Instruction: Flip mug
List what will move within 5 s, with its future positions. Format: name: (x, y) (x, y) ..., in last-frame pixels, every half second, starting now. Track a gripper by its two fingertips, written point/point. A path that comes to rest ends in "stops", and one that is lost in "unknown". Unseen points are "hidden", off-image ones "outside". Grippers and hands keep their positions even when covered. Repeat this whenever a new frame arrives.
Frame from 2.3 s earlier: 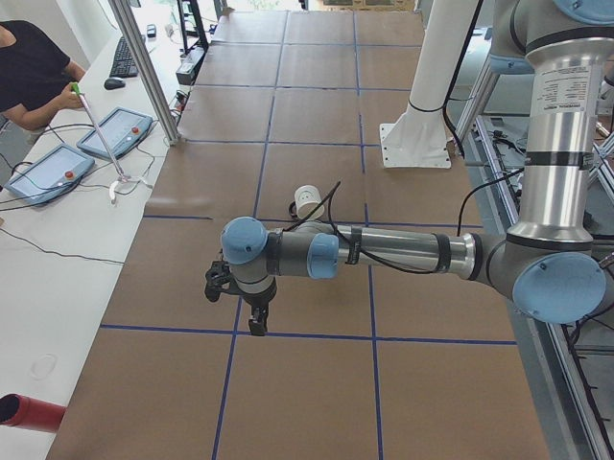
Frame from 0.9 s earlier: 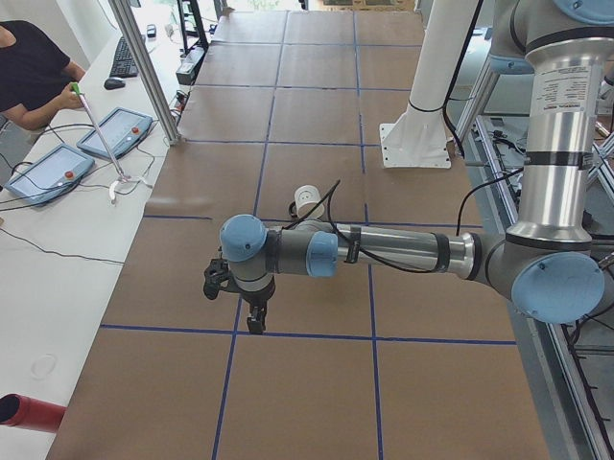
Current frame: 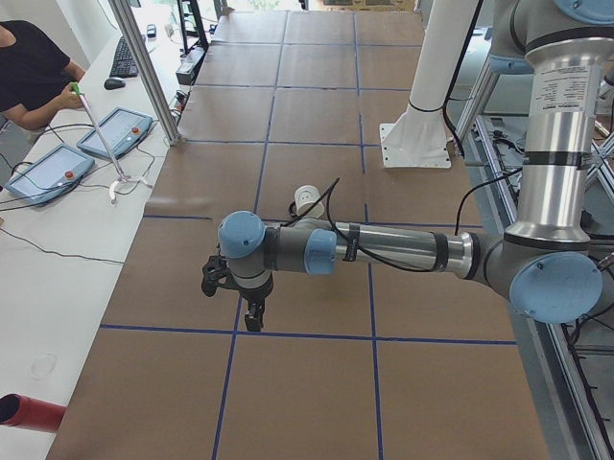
robot's left gripper: (259, 325)/(265, 291) (242, 299)/(250, 267) (246, 254)/(251, 225) (259, 232)/(262, 203) (274, 216)/(275, 189) (285, 213)/(283, 186) (300, 212)/(295, 187) (306, 210)/(301, 185) (309, 206)/(305, 182) (307, 197)/(305, 183) (308, 190)/(306, 181)

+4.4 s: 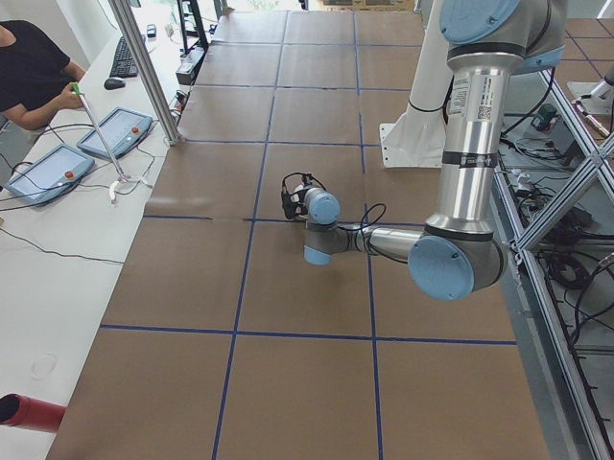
white mug with black handle: (307, 202) (306, 199) (306, 195) (305, 192) hidden hidden (300, 125) (298, 126) (295, 127) (294, 129) (296, 134)
robot's left gripper: (308, 198)/(305, 183) (308, 191)/(306, 181) (306, 184)/(306, 182) (309, 175)/(308, 174) (309, 154)/(309, 152) (303, 129)/(303, 128) (302, 111)/(302, 110) (298, 106)/(298, 104) (297, 114)/(298, 113) (300, 122)/(300, 121) (301, 125)/(302, 125)

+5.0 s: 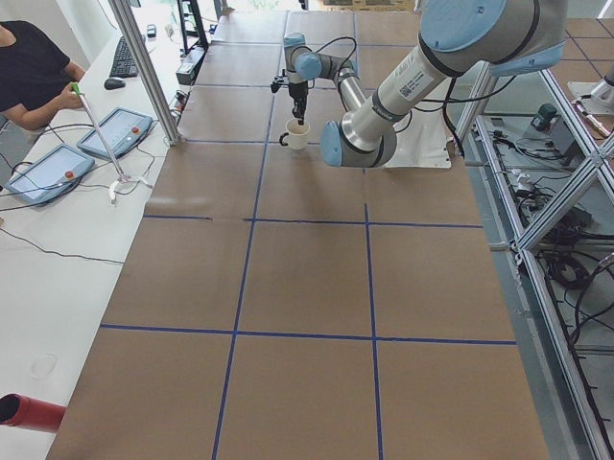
robot's left gripper: (301, 125)/(302, 125) (302, 127)/(305, 120) (298, 117)/(304, 104) (276, 119)/(284, 105) (240, 151)/(254, 136) (206, 229)/(224, 209) (230, 322)/(246, 292) (263, 356)/(273, 322) (266, 351)/(275, 316) (266, 345)/(274, 310) (266, 342)/(274, 307)

